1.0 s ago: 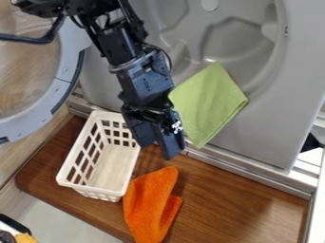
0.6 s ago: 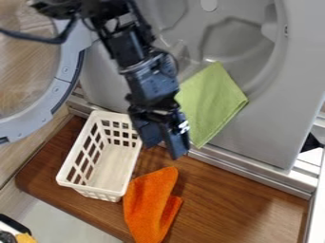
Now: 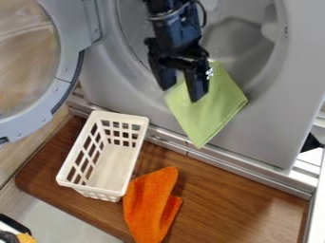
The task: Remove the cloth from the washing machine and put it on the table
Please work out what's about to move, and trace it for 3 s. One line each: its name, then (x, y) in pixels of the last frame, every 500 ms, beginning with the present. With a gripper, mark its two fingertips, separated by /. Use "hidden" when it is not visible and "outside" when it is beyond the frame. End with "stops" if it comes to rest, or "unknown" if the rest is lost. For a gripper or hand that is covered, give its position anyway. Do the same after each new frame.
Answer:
green cloth: (207, 103) (207, 103) (206, 104) (206, 105) (213, 109) (204, 166) (186, 198)
black gripper: (168, 88)/(199, 99) (174, 97)/(205, 107) (175, 110)/(207, 116) (187, 112)/(197, 114) (198, 109)/(203, 111) (191, 152)/(198, 154) (178, 182)/(185, 184)

